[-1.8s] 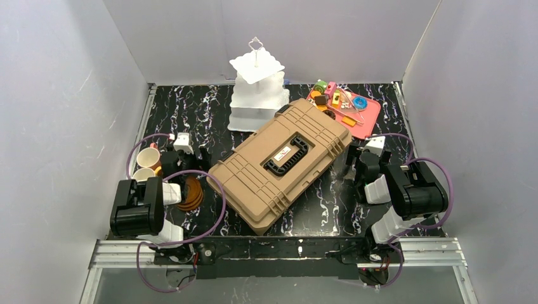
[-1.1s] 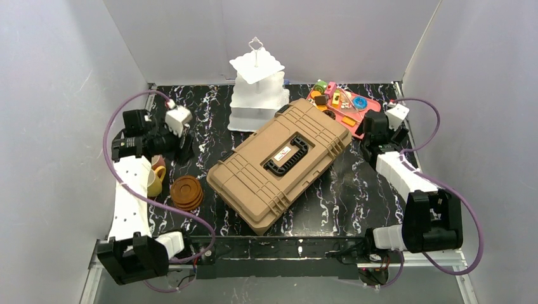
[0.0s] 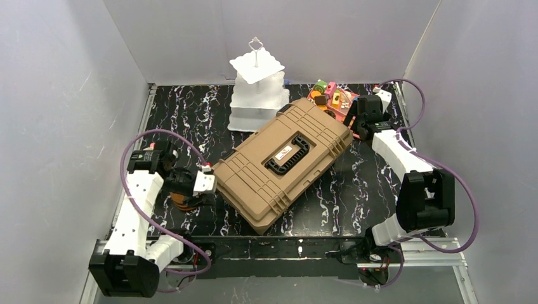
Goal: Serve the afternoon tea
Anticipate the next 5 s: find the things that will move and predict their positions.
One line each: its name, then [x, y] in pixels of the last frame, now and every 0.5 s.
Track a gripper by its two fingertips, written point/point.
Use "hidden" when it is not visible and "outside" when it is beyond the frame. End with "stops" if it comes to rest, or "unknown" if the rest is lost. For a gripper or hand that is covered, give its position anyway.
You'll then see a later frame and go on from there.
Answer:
tan hard case: [280, 165] [281, 155] [260, 150] [242, 146] [239, 145] [220, 136] [206, 130] [189, 117] stops
robot's left gripper: [219, 193]/[217, 204] [214, 170]/[216, 175] [196, 119]/[201, 121] [191, 115]/[199, 119] [184, 163]/[190, 169] [191, 164]/[196, 169] [185, 157]/[190, 160] [177, 144]/[183, 146] [184, 147]/[191, 151] [190, 156]/[196, 160] [195, 159]/[200, 163]
robot's right gripper: [349, 124]/[369, 131] [354, 127]/[372, 135] [334, 150]/[351, 154] [308, 163]/[325, 166] [306, 163]/[323, 166] [281, 152]/[298, 154] [259, 147]/[275, 148] [237, 146]/[255, 145] [249, 112]/[273, 109] [264, 59]/[282, 54] [255, 56]/[271, 49]

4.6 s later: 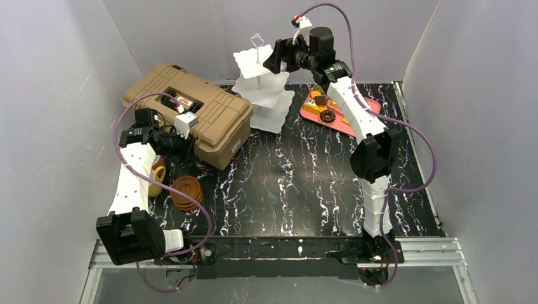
tan hard case: [190, 116] [190, 116] [190, 116] [190, 115] [187, 108] [185, 101] [185, 92] [186, 85] stops
white three-tier cake stand: [262, 88] [262, 88] [262, 90] [263, 92] [272, 91] [281, 90] [294, 105] [296, 128] [271, 153] [248, 157] [242, 154]
robot's left gripper: [192, 157]/[197, 161] [197, 159]/[202, 163] [199, 159]/[204, 163] [201, 158]/[205, 162] [209, 160]/[213, 164] [210, 143]/[215, 146] [223, 127]/[227, 130] [230, 105]/[235, 108] [192, 109]/[212, 118] [170, 118]/[193, 120] [166, 116]/[190, 119]
robot's right gripper: [263, 64]/[280, 59] [253, 53]/[269, 46] [249, 48]/[257, 43] [252, 45]/[252, 45] [259, 43]/[259, 43] [275, 27]/[275, 27] [290, 40]/[290, 40] [297, 66]/[297, 66] [258, 94]/[258, 94] [231, 103]/[231, 103] [221, 107]/[231, 101]

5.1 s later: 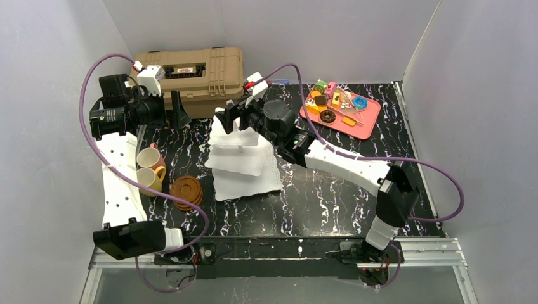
pink pastry tray: [340, 112] [340, 112] [340, 112] [340, 112] [340, 112] [340, 112] [340, 112] [340, 112] [341, 113] [341, 116] [344, 136]
metal serving tongs: [349, 109] [349, 109] hidden [349, 109] [349, 109] [349, 109] [349, 109] [349, 109] [349, 110] [350, 113] [353, 134]
yellow layered cake piece: [336, 99] [336, 99] hidden hidden [336, 99] [336, 99] [336, 99] [336, 99] [337, 100] [338, 103] [341, 123]
robot's right gripper: [216, 112]/[237, 100] [255, 92]/[279, 84] [310, 108]/[328, 110] [301, 106]/[314, 106] [297, 116]/[308, 116] [294, 123]/[304, 123] [291, 104]/[302, 103] [295, 113]/[306, 113] [297, 115]/[306, 115] [302, 120]/[304, 120] [303, 144]/[305, 143]

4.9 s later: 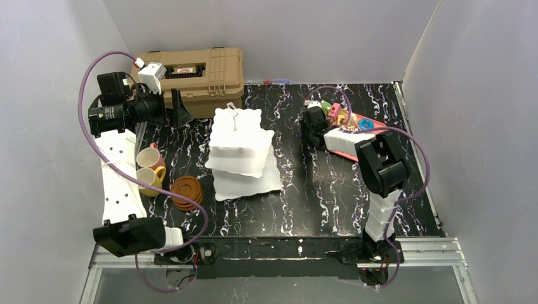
pink pastry tray: [345, 133] [341, 160] [341, 163] [341, 163] [341, 163] [340, 163] [332, 158] [329, 154] stops
metal serving tongs: [353, 131] [350, 156] [350, 159] [350, 159] [350, 159] [348, 159] [340, 152] [335, 147] stops
orange rectangular biscuit: hidden hidden hidden [354, 175] [354, 175] [353, 175] hidden hidden [342, 160] stops
yellow layered cake piece: [342, 119] [332, 146] [332, 148] hidden hidden hidden hidden hidden [317, 145] stops
robot's right gripper: [304, 139]/[306, 139] [298, 169]/[299, 169] [293, 180]/[303, 175] [288, 146]/[299, 143] [295, 153]/[304, 152] [295, 156]/[303, 156] [292, 154]/[292, 154] [282, 153]/[292, 151] [266, 117]/[284, 112] [259, 117]/[276, 108] [224, 121]/[235, 109]

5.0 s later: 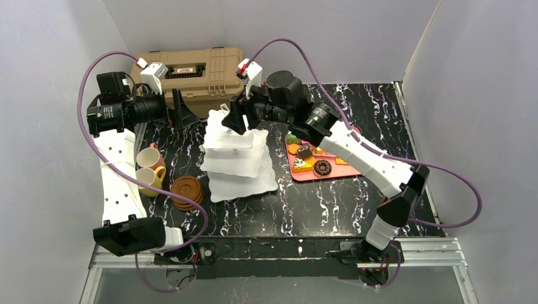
white three-tier cake stand: [237, 156] [237, 153] [239, 144] [240, 138] [237, 137] stops
robot's left gripper: [179, 114]/[199, 118] [179, 114]/[199, 118] [178, 114]/[198, 118] [178, 114]/[198, 118] [178, 114]/[198, 118] [178, 115]/[199, 119] [191, 121]/[208, 129] stops
robot's right gripper: [222, 121]/[233, 110] [224, 110]/[224, 110] [229, 97]/[229, 97] [227, 94]/[227, 94] [220, 94]/[236, 82] [285, 87]/[306, 80] [338, 134]/[356, 135] [342, 146]/[357, 146] [345, 149]/[356, 149] [349, 150]/[353, 150] [349, 151]/[354, 151]

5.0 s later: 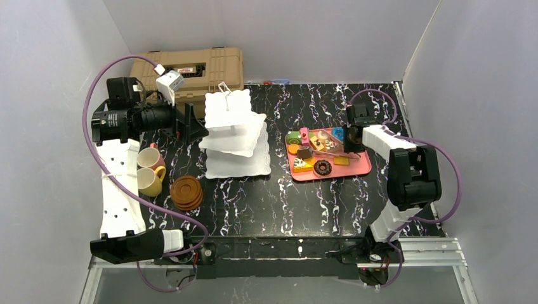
metal serving tongs: [337, 147] [337, 147] [338, 147] [339, 146] [338, 147] [338, 148] [338, 148] [337, 150] [336, 153] [327, 151] [303, 161]
robot's left gripper: [190, 121]/[209, 132] [190, 120]/[208, 131] [189, 119]/[208, 131] [188, 117]/[207, 129] [189, 119]/[207, 130] [188, 119]/[207, 131] [188, 119]/[207, 131] [186, 115]/[206, 127] [186, 115]/[205, 128] [198, 120]/[213, 137] [238, 152]/[240, 177]
robot's right gripper: [348, 151]/[354, 151] [347, 147]/[354, 146] [342, 144]/[352, 142] [346, 146]/[351, 145] [343, 145]/[354, 144] [322, 160]/[331, 156] [323, 156]/[331, 150] [317, 151]/[323, 145] [321, 147]/[321, 147] [315, 129]/[315, 129] [265, 149]/[265, 149]

